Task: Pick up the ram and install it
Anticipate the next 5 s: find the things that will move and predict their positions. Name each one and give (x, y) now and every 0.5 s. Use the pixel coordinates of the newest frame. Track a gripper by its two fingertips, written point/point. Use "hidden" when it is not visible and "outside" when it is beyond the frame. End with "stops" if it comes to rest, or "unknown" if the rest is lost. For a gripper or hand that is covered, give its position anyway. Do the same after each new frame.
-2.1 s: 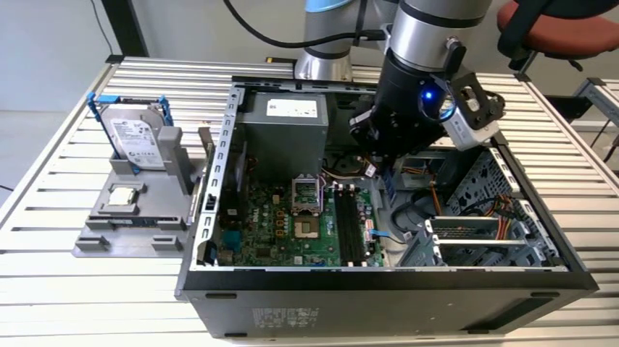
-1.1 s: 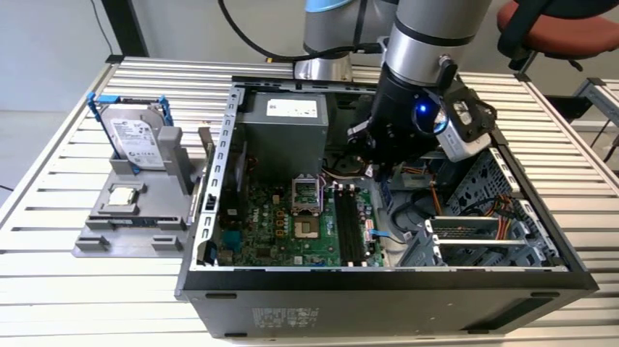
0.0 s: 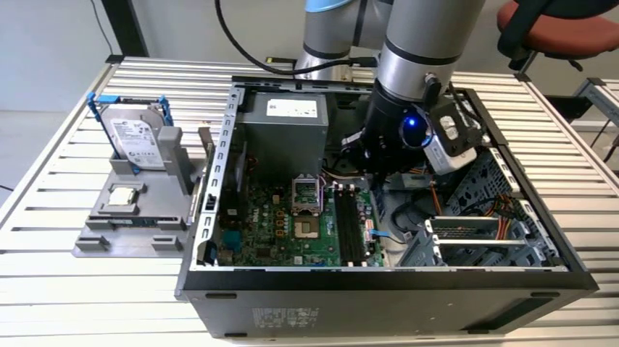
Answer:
RAM stick: (378, 199) (376, 203) (374, 207) (372, 211) (370, 214) (369, 216) (368, 219) (366, 222) (366, 226) (364, 229) (364, 231)
gripper: (375, 186)/(375, 186) (373, 190)/(373, 190) (373, 192)/(373, 192) (372, 194)/(372, 194) (370, 199)/(370, 199) (368, 204)/(368, 204) (367, 210)/(367, 210) (364, 213)/(364, 213) (363, 217)/(363, 217) (361, 220)/(361, 220) (360, 222)/(360, 222)

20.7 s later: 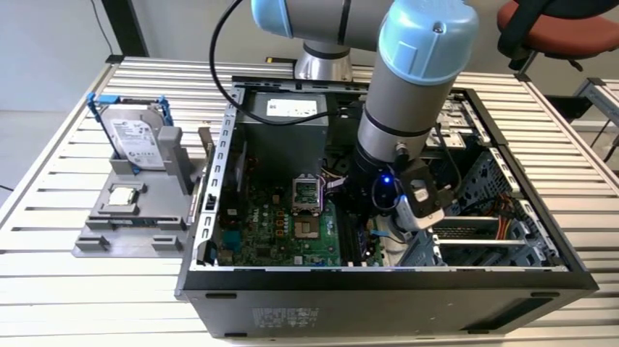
gripper: (360, 225)/(360, 225) (360, 225)/(360, 225) (359, 226)/(359, 226) (358, 226)/(358, 226) (358, 226)/(358, 226) (358, 226)/(358, 226) (387, 224)/(333, 220) (390, 218)/(334, 213) (393, 212)/(336, 207) (396, 205)/(337, 199) (396, 204)/(338, 198)

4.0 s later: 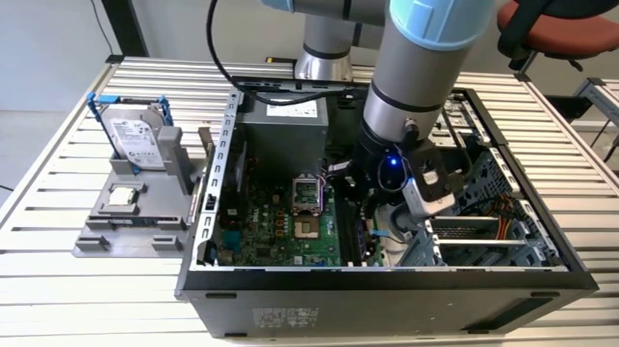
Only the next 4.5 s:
gripper: (393, 212)/(336, 207) (396, 205)/(337, 199) (396, 204)/(338, 198) (365, 206)/(365, 206) stops

